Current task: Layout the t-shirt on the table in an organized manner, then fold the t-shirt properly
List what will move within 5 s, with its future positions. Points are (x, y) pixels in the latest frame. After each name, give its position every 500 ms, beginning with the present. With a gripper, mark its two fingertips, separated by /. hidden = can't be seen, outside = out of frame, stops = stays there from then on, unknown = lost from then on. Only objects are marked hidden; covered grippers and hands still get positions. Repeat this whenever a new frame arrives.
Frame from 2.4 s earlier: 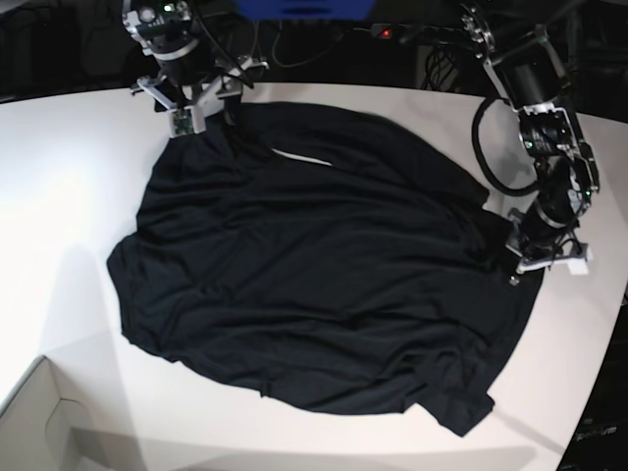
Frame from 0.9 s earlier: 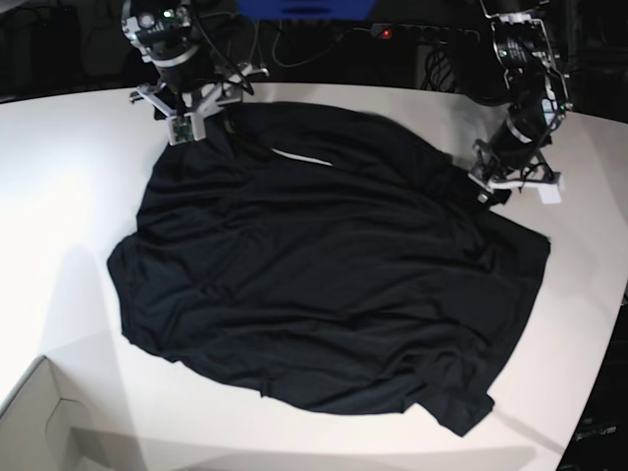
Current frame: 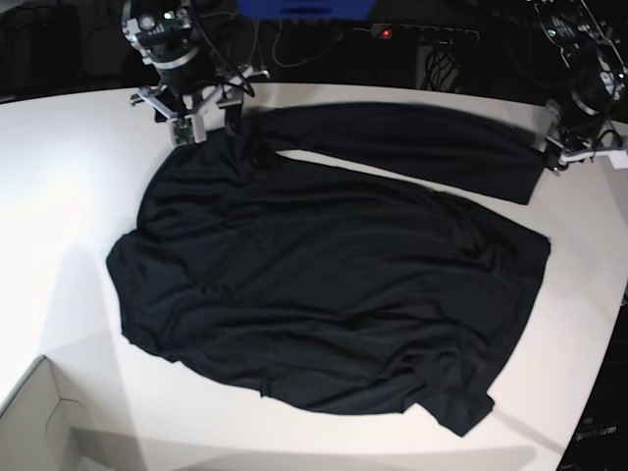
black long-sleeved shirt: (335, 259) (338, 259) (338, 260) (338, 262) (341, 269) (342, 268) (342, 269) (342, 269) (340, 269) (337, 269) (334, 269)
robot's left gripper: (551, 170)/(551, 170) (578, 163)/(578, 163) (577, 162)/(577, 162) (608, 162)/(607, 162) outside (625, 149)/(625, 150) (620, 145)/(620, 145) (612, 138)/(612, 138) (554, 166)/(554, 167) (580, 185)/(580, 186) (596, 189)/(596, 189)
robot's right gripper: (231, 131)/(201, 135) (232, 132)/(202, 137) (232, 132)/(202, 137) (256, 131)/(225, 137) (267, 136)/(237, 143) (258, 154)/(227, 159) (238, 164)/(236, 164) (213, 182)/(211, 183) (213, 199)/(211, 199) (212, 199)/(210, 200) (194, 160)/(192, 161)

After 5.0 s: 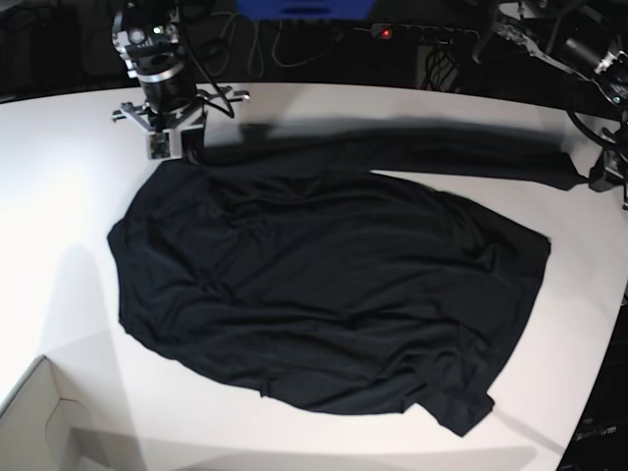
black long-sleeved shirt: (334, 269) (335, 262) (339, 256) (339, 256) (339, 256) (339, 256) (343, 254) (355, 250) (364, 247) stops
robot's left gripper: (596, 189)/(596, 189) (596, 163)/(595, 175) (599, 169)/(599, 191) (547, 248)/(539, 269) (513, 251)/(504, 271) (508, 246)/(500, 264) (522, 267)/(521, 268) (602, 168)/(602, 169) (570, 151)/(571, 155) (606, 170)/(609, 191) (570, 237)/(565, 259)
robot's right gripper: (194, 160)/(192, 161) (200, 138)/(198, 139) (219, 124)/(208, 126) (220, 120)/(204, 123) (216, 120)/(199, 123) (216, 126)/(199, 129) (213, 126)/(196, 130) (198, 135)/(181, 137) (199, 143)/(175, 147) (184, 180)/(159, 184) (155, 321)/(154, 321)

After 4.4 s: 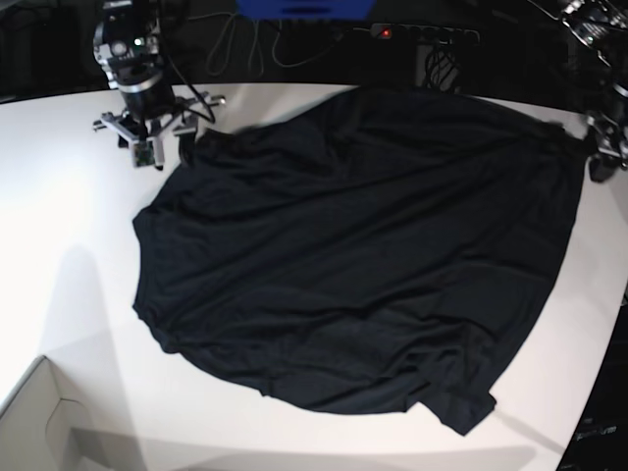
black long-sleeved shirt: (364, 247) (364, 247) (351, 250) (339, 252) (332, 250) (326, 248) stops
robot's left gripper: (593, 156)/(596, 178) (580, 243)/(576, 265) (572, 234)/(565, 255) (570, 234)/(563, 255) (571, 215)/(563, 236) (595, 164)/(578, 189) (572, 150)/(524, 158) (551, 132)/(512, 134) (563, 127)/(526, 131) (563, 141)/(527, 145) (550, 140)/(538, 142)
robot's right gripper: (185, 161)/(160, 164) (157, 304)/(150, 304) (153, 322)/(152, 322) (98, 321)/(95, 320) (89, 357)/(85, 356) (102, 229)/(76, 226) (142, 164)/(114, 163) (142, 153)/(114, 152) (143, 151)/(115, 150) (144, 144)/(116, 144) (144, 144)/(116, 144)

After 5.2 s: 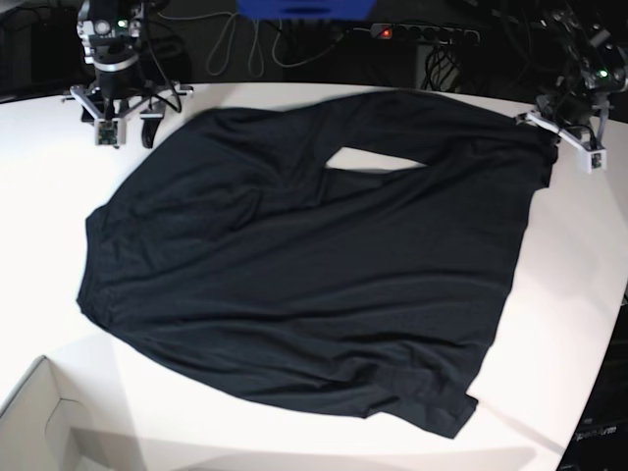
black long-sleeved shirt: (324, 247) (324, 247) (324, 246) (324, 251) (325, 258) (325, 268) (324, 271) stops
robot's left gripper: (545, 141)/(542, 141) (546, 145)/(545, 145) (546, 128)/(545, 128) (545, 105)/(544, 105) (550, 99)/(549, 99) (551, 102)/(550, 102) (566, 152)/(565, 152) (540, 158)/(539, 158) (535, 162)/(523, 160) (560, 142)/(521, 143) (544, 153)/(505, 156)
robot's right gripper: (144, 144)/(116, 144) (230, 116)/(196, 125) (233, 111)/(201, 120) (215, 120)/(213, 121) (162, 161)/(160, 161) (159, 199)/(158, 199) (180, 221)/(178, 221) (189, 230)/(188, 230) (185, 244)/(183, 244) (185, 235)/(183, 235) (199, 209)/(172, 214)

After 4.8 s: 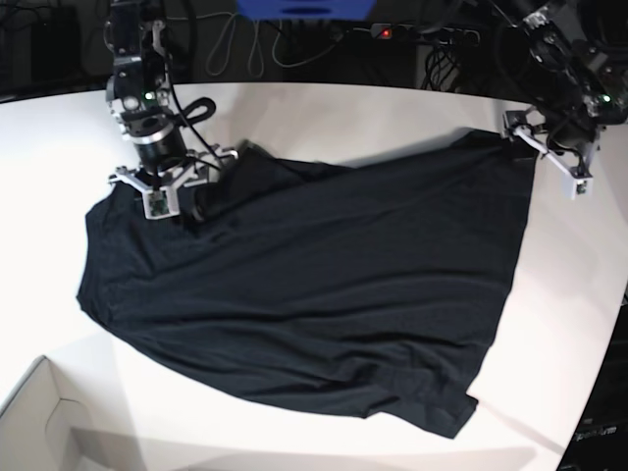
black long-sleeved shirt: (323, 275) (323, 275) (322, 276) (322, 277) (319, 271) (317, 263) (322, 250) (324, 242) (319, 252) (313, 261) (309, 269)
robot's left gripper: (546, 150)/(507, 152) (537, 150)/(500, 155) (512, 173)/(509, 173) (514, 182)/(512, 182) (531, 190)/(528, 190) (541, 166)/(538, 166) (550, 145)/(547, 145) (562, 136)/(559, 136) (560, 192)/(557, 192) (547, 217)/(544, 217) (535, 239)/(532, 239)
robot's right gripper: (196, 218)/(175, 221) (214, 185)/(186, 191) (258, 156)/(231, 165) (261, 164)/(236, 171) (223, 162)/(220, 163) (223, 140)/(220, 141) (225, 108)/(221, 109) (226, 100)/(222, 101) (224, 152)/(221, 153) (222, 190)/(219, 191) (219, 221)/(216, 222)

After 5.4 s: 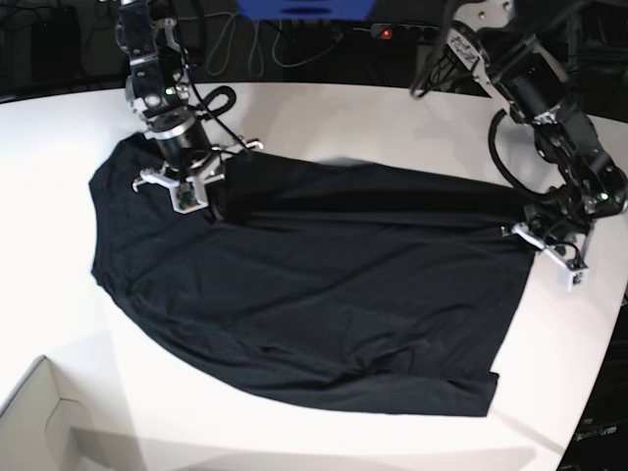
robot's left gripper: (525, 246)/(522, 246) (549, 249)/(514, 253) (552, 224)/(513, 227) (548, 221)/(510, 225) (555, 215)/(517, 218) (557, 210)/(520, 213) (560, 229)/(522, 232) (542, 220)/(507, 227) (525, 222)/(522, 223) (535, 213)/(532, 214) (539, 213)/(536, 213)
robot's right gripper: (219, 219)/(216, 220) (171, 211)/(141, 216) (185, 151)/(156, 158) (189, 147)/(162, 153) (174, 157)/(172, 157) (161, 201)/(160, 202) (165, 170)/(160, 171) (165, 165)/(160, 166) (125, 169)/(119, 169) (137, 146)/(111, 146) (141, 145)/(116, 145)

